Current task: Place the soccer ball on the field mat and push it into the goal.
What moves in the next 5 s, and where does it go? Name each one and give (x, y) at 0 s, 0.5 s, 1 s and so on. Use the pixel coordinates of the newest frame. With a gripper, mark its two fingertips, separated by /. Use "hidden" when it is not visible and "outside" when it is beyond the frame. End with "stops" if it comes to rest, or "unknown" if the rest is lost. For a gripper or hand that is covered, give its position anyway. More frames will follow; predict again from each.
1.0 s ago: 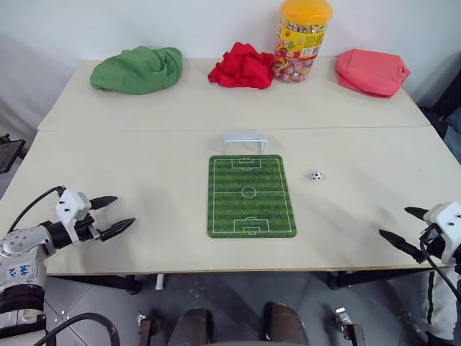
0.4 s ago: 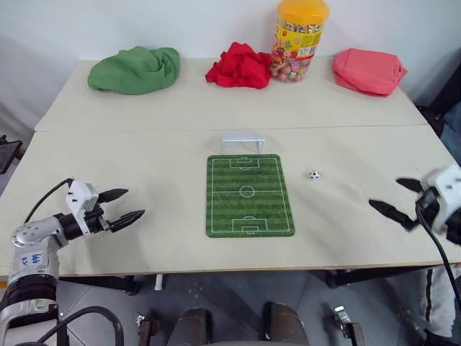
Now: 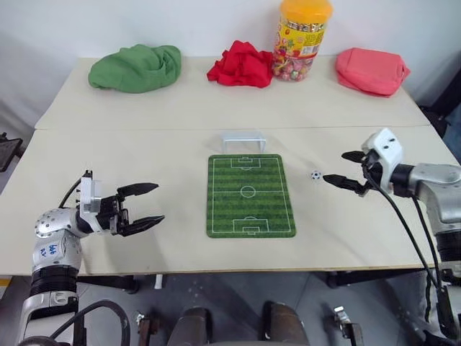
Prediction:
small black and white soccer ball: (316, 175) (313, 174) (314, 174) (299, 168) (249, 214) (247, 221) (247, 225) (247, 226) (248, 226) (248, 226) (244, 183)
left gripper: (159, 185)/(165, 216) (152, 204)/(157, 238) (148, 200)/(156, 231) (156, 201)/(163, 232) (164, 208)/(168, 240) (164, 211)/(169, 242) (164, 209)/(170, 240) (166, 206)/(172, 237) (169, 204)/(175, 234) stops
right gripper: (341, 155)/(323, 177) (318, 160)/(303, 180) (308, 169)/(303, 176) (292, 162)/(288, 171) (240, 209)/(240, 221) (238, 216)/(238, 227) (237, 218)/(237, 233) (241, 217)/(241, 232) (250, 217)/(250, 223) (246, 231)/(246, 235) (252, 191)/(252, 195)

